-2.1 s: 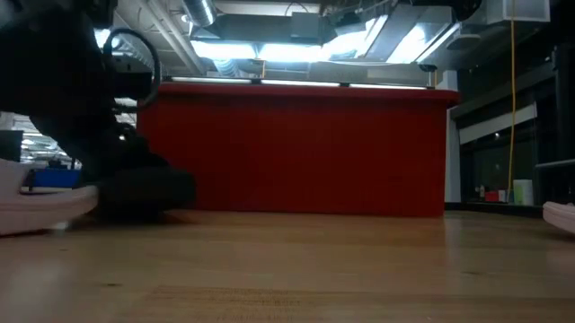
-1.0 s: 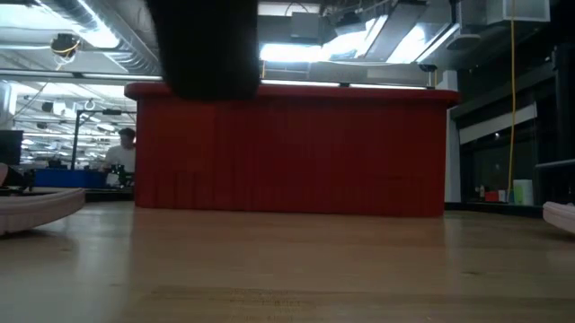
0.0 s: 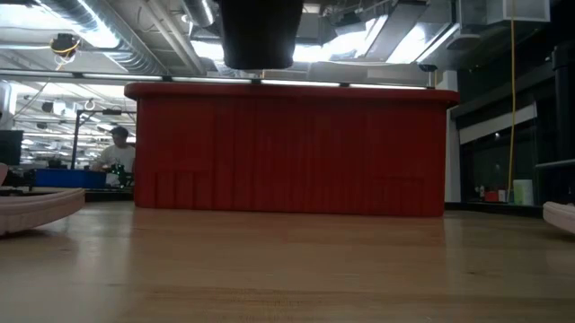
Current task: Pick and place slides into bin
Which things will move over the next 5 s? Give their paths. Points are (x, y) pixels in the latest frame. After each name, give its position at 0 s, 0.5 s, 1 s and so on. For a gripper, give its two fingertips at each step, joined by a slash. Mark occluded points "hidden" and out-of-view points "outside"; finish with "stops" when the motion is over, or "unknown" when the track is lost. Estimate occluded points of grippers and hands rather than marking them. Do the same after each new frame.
black slide sandal: (260, 13) (264, 4) (263, 4) (264, 4) (268, 3) (272, 3) (275, 2) (278, 1) (281, 0) (285, 6) (293, 26)
robot's left gripper: (238, 11)/(238, 11) outside outside outside outside outside outside outside outside outside outside
robot's right gripper: outside outside outside outside outside outside outside outside outside outside (302, 13)/(303, 12)

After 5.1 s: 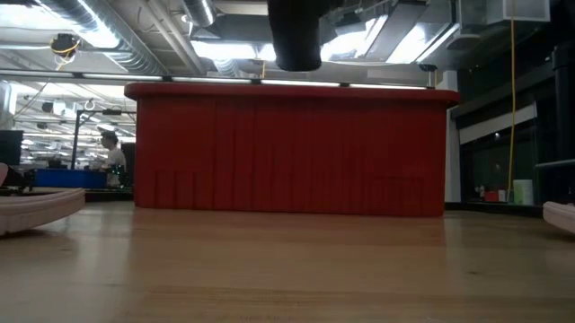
black slide sandal: (295, 30) (293, 75) hidden hidden hidden hidden hidden hidden hidden hidden hidden
robot's right gripper: (303, 19)/(304, 19) (302, 65)/(303, 65) (308, 102)/(308, 102) (313, 126)/(314, 125) (315, 136)/(315, 135) (313, 153)/(313, 152) (316, 156)/(317, 156) (319, 162)/(319, 162) (321, 168)/(321, 167) (322, 170)/(322, 170) (325, 174)/(324, 171)

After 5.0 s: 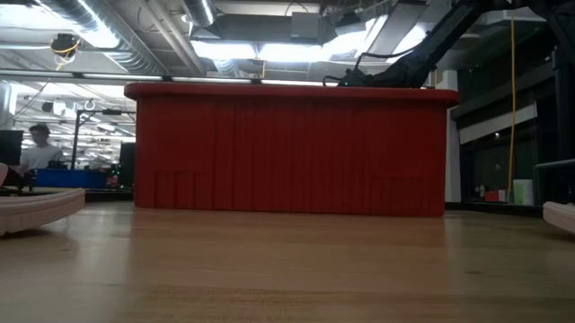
robot's right gripper: (325, 174)/(324, 171) (323, 165)/(324, 163) (326, 166)/(326, 164) (325, 140)/(326, 138) (332, 80)/(334, 80) (345, 7)/(345, 7) outside outside outside stops

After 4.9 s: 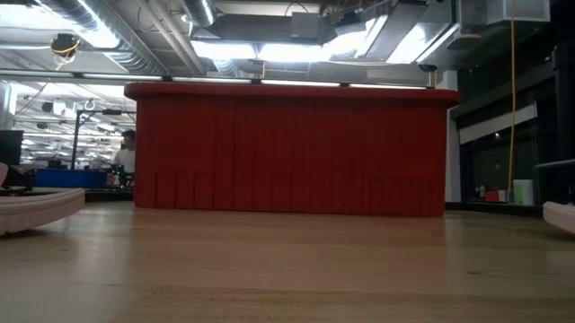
pink slide sandal: (14, 206) (14, 206) (17, 206) (22, 205) (25, 204) (24, 201) (30, 149) (85, 43) (274, 0) (284, 0) (246, 2)

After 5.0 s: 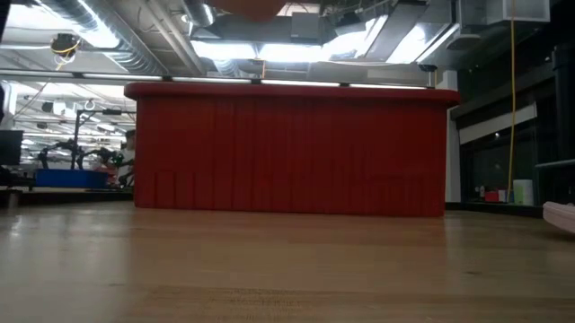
pink slide sandal: (246, 2) (236, 13) (244, 22) (259, 40) (266, 72) hidden hidden hidden hidden hidden hidden
robot's left gripper: outside outside (245, 6)/(245, 7) (261, 17)/(261, 17) (266, 58)/(266, 58) (264, 73)/(264, 73) (258, 104)/(258, 104) (259, 124)/(259, 124) (260, 144)/(260, 144) (262, 163)/(262, 163) (268, 169)/(268, 169)
robot's right gripper: outside outside outside outside (380, 11)/(380, 11) (378, 30)/(378, 30) (374, 26)/(374, 26) (379, 33)/(379, 33) stops

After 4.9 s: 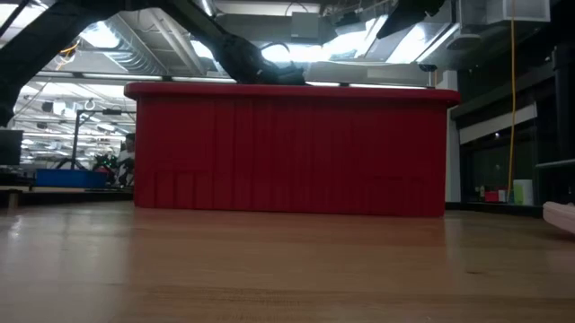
robot's left gripper: (265, 168)/(265, 168) (278, 170)/(278, 170) (278, 170)/(278, 170) (276, 171)/(276, 171) (276, 171)/(278, 173) (280, 166)/(286, 170) (302, 129)/(306, 133) (321, 74)/(323, 75) (339, 38)/(339, 38) outside outside
robot's right gripper: (378, 33)/(378, 33) (378, 33)/(378, 33) (378, 33)/(378, 33) (378, 33)/(379, 33) (378, 33)/(379, 33) (379, 33)/(379, 33) (379, 34)/(379, 34) (377, 31)/(377, 31) (371, 42)/(371, 42) (382, 8)/(382, 8) outside

